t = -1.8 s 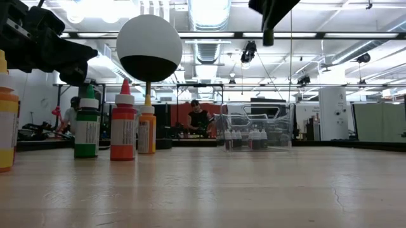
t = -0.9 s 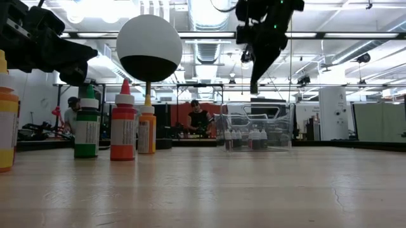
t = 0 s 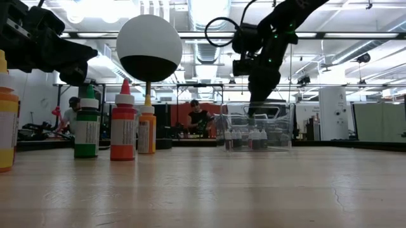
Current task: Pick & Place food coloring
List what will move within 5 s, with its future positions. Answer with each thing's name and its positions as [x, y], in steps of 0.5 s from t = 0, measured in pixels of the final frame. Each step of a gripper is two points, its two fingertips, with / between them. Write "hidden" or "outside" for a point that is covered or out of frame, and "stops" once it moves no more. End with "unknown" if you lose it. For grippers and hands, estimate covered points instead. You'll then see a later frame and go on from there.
robot's right gripper: [250, 114]/[250, 114] [247, 118]/[247, 118] [242, 125]/[242, 125] [242, 136]/[241, 136] [240, 137]/[239, 137] [240, 137]/[239, 136] [237, 120]/[237, 120] [228, 96]/[228, 98] [230, 65]/[228, 73] [236, 30]/[232, 46] [220, 9]/[218, 29]

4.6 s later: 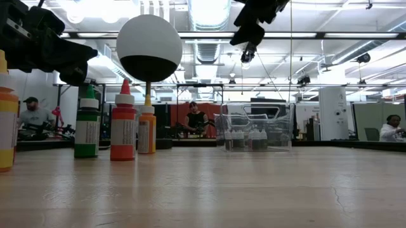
robot's left gripper: [97, 55]/[97, 55] [97, 55]/[97, 55] [100, 57]/[100, 57] [99, 42]/[97, 37] [109, 52]/[105, 40] [121, 58]/[119, 48] [131, 65]/[130, 56] [132, 83]/[131, 79] [141, 97]/[142, 95] [135, 91]/[136, 88] [109, 88]/[104, 84]
robot's right gripper: [236, 27]/[232, 43] [218, 8]/[217, 29] [216, 13]/[216, 33] [217, 16]/[217, 36] [217, 16]/[218, 36] [218, 14]/[217, 34] outside/[199, 9] outside outside outside outside

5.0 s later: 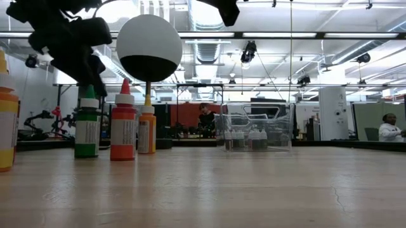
green food coloring bottle: [88, 124] [88, 124] [88, 124] [88, 124] [89, 124] [92, 124] [94, 124] [94, 124] [94, 124] [100, 124] [107, 124]
robot's left gripper: [109, 88]/[104, 84] [105, 90]/[100, 86] [102, 102]/[97, 98] [98, 115]/[92, 112] [92, 115]/[80, 110] [109, 111]/[99, 106] [111, 123]/[104, 118] [116, 120]/[109, 114] [109, 124]/[102, 117] [118, 119]/[113, 111] [121, 118]/[118, 109]
robot's right gripper: outside outside outside outside/[203, 0] outside outside outside/[204, 0] outside/[204, 1] stops

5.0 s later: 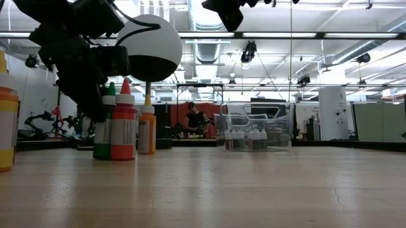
green food coloring bottle: [107, 124] [108, 120] [110, 111] [126, 66] [147, 25] [175, 11] [192, 7] [196, 6] [198, 6] [202, 5] [212, 6]
robot's left gripper: [121, 118]/[118, 109] [123, 115]/[121, 110] [122, 105]/[121, 100] [130, 57]/[129, 52] [147, 23]/[147, 17] [173, 10]/[174, 4] [185, 11]/[186, 5] [189, 4]/outside [190, 3]/outside [191, 3]/outside [189, 4]/outside
robot's right gripper: outside/[203, 4] outside/[204, 11] outside/[206, 15] outside/[200, 10] outside outside outside outside outside stops

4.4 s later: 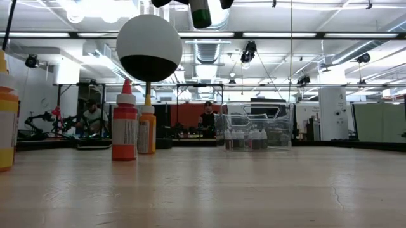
green food coloring bottle: [200, 5] [210, 6] [220, 7] [230, 8] [250, 19] [250, 44] [252, 65] [253, 75] [248, 92] [243, 109] [243, 116]
robot's left gripper: [191, 2]/outside [190, 4]/outside [183, 1]/outside [176, 2]/outside stops
robot's right gripper: outside outside outside outside [242, 6]/[244, 11] [243, 32]/[246, 36] [248, 60]/[252, 62] [250, 65]/[254, 67] [241, 84]/[245, 86] [238, 97]/[242, 98] [237, 105]/[241, 105]

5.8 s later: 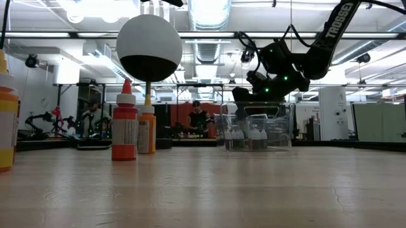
robot's left gripper: [176, 3]/outside [176, 3]/outside [176, 3]/outside [176, 4]/outside outside outside [147, 35]/[151, 24] [135, 69]/[138, 62] [124, 91]/[126, 87] [123, 103]/[126, 99] [130, 112]/[132, 110]
robot's right gripper: [237, 114]/[241, 115] [238, 119]/[243, 119] [236, 114]/[243, 114] [238, 57]/[244, 59] [249, 6]/[250, 15] outside outside outside stops

